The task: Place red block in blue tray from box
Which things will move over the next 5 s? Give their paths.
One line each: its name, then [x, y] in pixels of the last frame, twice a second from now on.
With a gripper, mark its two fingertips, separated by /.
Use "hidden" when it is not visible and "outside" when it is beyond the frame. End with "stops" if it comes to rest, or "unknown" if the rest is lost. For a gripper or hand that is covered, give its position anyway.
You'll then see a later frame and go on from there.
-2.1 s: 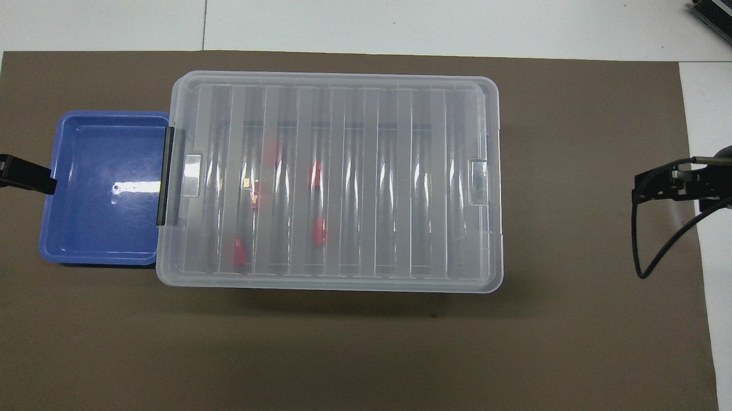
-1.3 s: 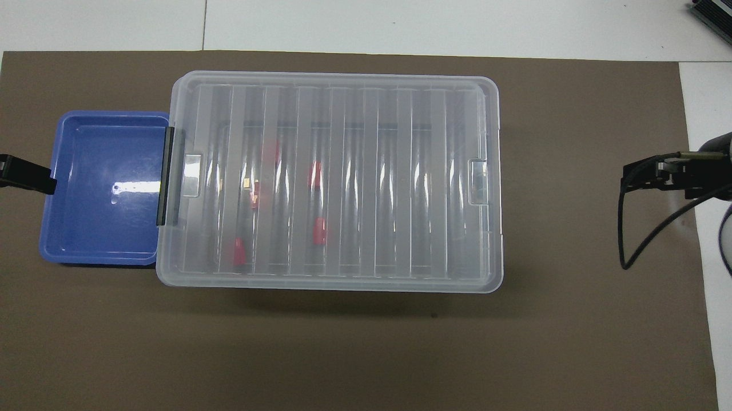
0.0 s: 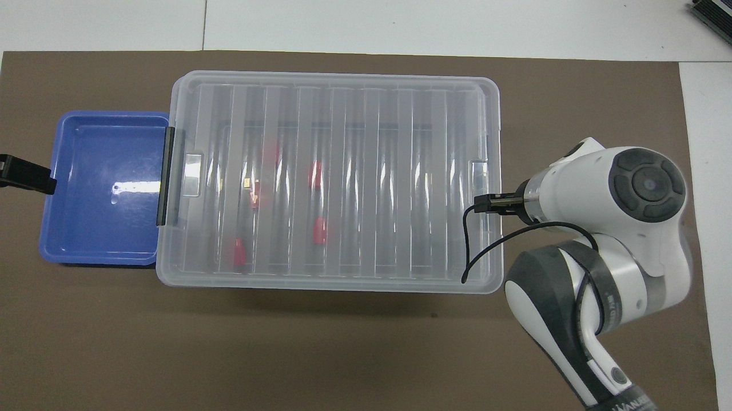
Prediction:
clear plastic box lid: [333, 179] [367, 180] [408, 180] [452, 180] [459, 180] stops
robot's left gripper: [45, 185]/outside [45, 185]/outside [45, 185]/outside [45, 185]/outside [45, 185]/outside [56, 185]/outside [174, 158]/[111, 165] [250, 173]/[202, 177] [268, 182]/[227, 185] [269, 191]/[232, 193] [258, 191]/[244, 194]
robot's right gripper: [533, 204]/[486, 203] [567, 206]/[520, 206] [618, 201]/[571, 205] [651, 197]/[604, 201] [659, 197]/[612, 201] [663, 196]/[615, 200] [674, 191]/[623, 190] [700, 190]/[642, 180] [731, 188]/[666, 176] [714, 178]/[648, 169] [698, 183]/[633, 174]

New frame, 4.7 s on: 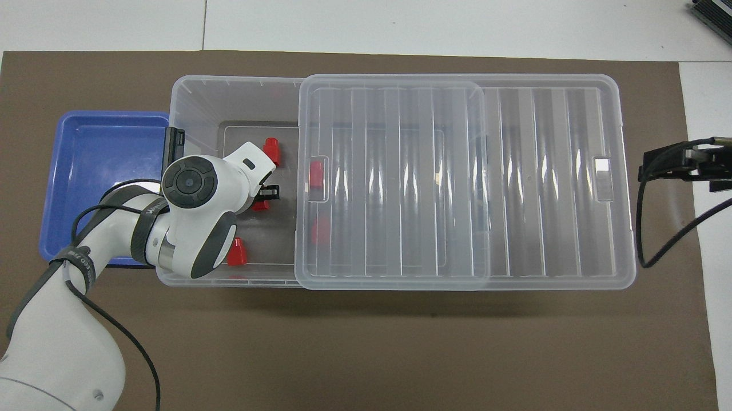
red block: [260, 198] [250, 193] [192, 188] [47, 172] [76, 175] [92, 181] [116, 188] stops
robot's left gripper: [263, 192]/[240, 193] [257, 187]/[241, 190] [179, 181]/[158, 183] [56, 167]/[35, 164] [87, 177]/[70, 173] [116, 186]/[101, 183] [121, 187]/[105, 183] [83, 177]/[33, 166] [5, 192]/outside [32, 192]/outside [66, 204]/[5, 190]
robot's right gripper: [701, 181]/[635, 172] [700, 183]/[635, 174] [703, 184]/[638, 174] [703, 184]/[638, 174] [704, 184]/[639, 174] [694, 178]/[659, 171] [697, 181]/[696, 181] [718, 188]/[717, 188] [710, 193]/[709, 193] [665, 188]/[664, 188] [635, 190]/[635, 190]

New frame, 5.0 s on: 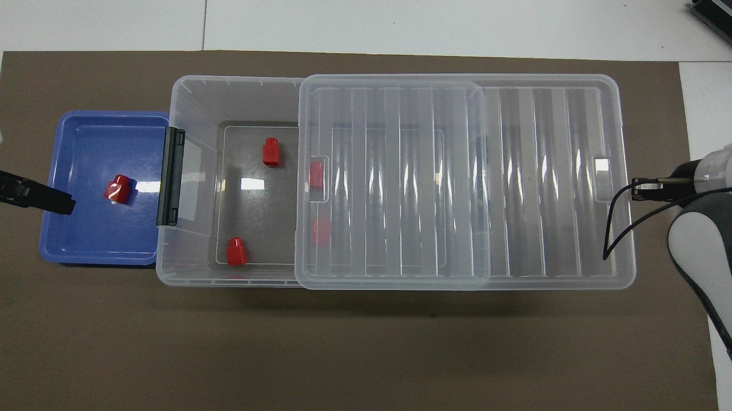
clear plastic box lid: [462, 180] [424, 180] [385, 180] [346, 180] [334, 180] stops
robot's left gripper: [64, 205]/[3, 191] [52, 208]/outside stops
robot's right gripper: [634, 191]/[633, 191] [590, 188]/[590, 188] [536, 194]/[535, 194] [508, 197]/[508, 197] [508, 197]/[507, 197] [524, 195]/[523, 195] [612, 190]/[572, 189] [667, 177]/[607, 170] [685, 176]/[621, 169] [679, 180]/[616, 173] [675, 186]/[613, 179]

